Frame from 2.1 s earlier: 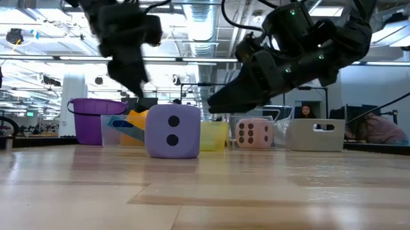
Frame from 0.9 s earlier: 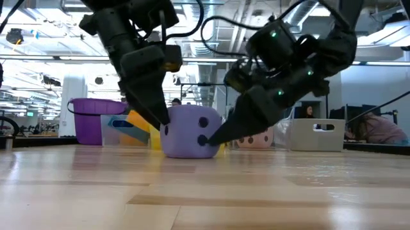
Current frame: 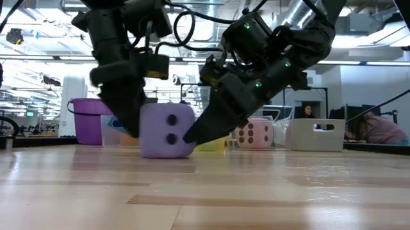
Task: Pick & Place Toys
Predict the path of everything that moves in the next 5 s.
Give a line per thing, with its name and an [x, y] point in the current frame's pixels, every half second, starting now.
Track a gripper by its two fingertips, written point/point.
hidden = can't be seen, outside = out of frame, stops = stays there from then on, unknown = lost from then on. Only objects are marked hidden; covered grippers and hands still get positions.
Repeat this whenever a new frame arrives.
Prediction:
purple foam die: [167, 130] [159, 130] [165, 129] [174, 127] [175, 128] [172, 127] [170, 127] [171, 131] [171, 131] [174, 131] [185, 129]
robot's left gripper: [146, 136]/[145, 136] [137, 135]/[134, 142] [144, 135]/[142, 139] [151, 133]/[152, 135] [150, 133]/[152, 135] [145, 135]/[149, 136] [134, 142]/[138, 146] [114, 155]/[117, 158] [116, 153]/[120, 157] [131, 150]/[137, 151] [151, 143]/[162, 138]
robot's right gripper: [183, 148]/[189, 151] [197, 162]/[199, 166] [192, 161]/[198, 161] [186, 153]/[192, 155] [192, 160]/[199, 162] [194, 160]/[202, 167] [198, 165]/[210, 175] [201, 168]/[210, 175] [212, 168]/[221, 171] [195, 145]/[210, 149] [190, 141]/[208, 145]

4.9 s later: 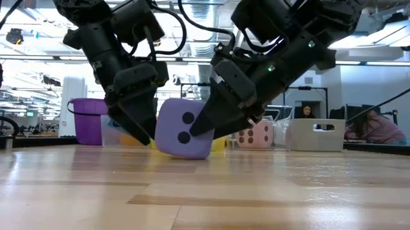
purple foam die: [185, 129] [184, 128] [180, 120] [191, 84] [234, 73] [254, 88] [247, 108] stops
robot's left gripper: [152, 143]/[163, 137] [153, 143]/[163, 137] [148, 143]/[158, 139] [134, 94]/[142, 80] [128, 66]/[136, 50] [128, 75]/[137, 60] [135, 87]/[148, 73] [177, 57]/[190, 27] outside outside [117, 25]/outside
robot's right gripper: [191, 141]/[209, 146] [188, 139]/[204, 148] [187, 137]/[201, 146] [184, 96]/[197, 113] [229, 66]/[248, 78] [251, 83]/[273, 98] [261, 107]/[283, 118] [268, 38]/[271, 61] outside/[339, 22] outside outside

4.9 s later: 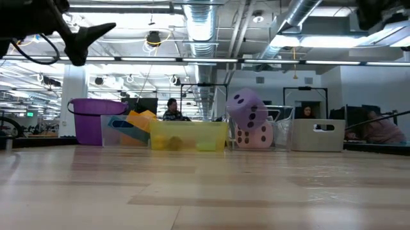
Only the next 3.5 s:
robot's left gripper: [115, 22]/outside [131, 31]/outside [135, 41]/[124, 8] stops
robot's right gripper: outside outside/[329, 31] [358, 14]/[322, 52] [354, 33]/[321, 68] stops

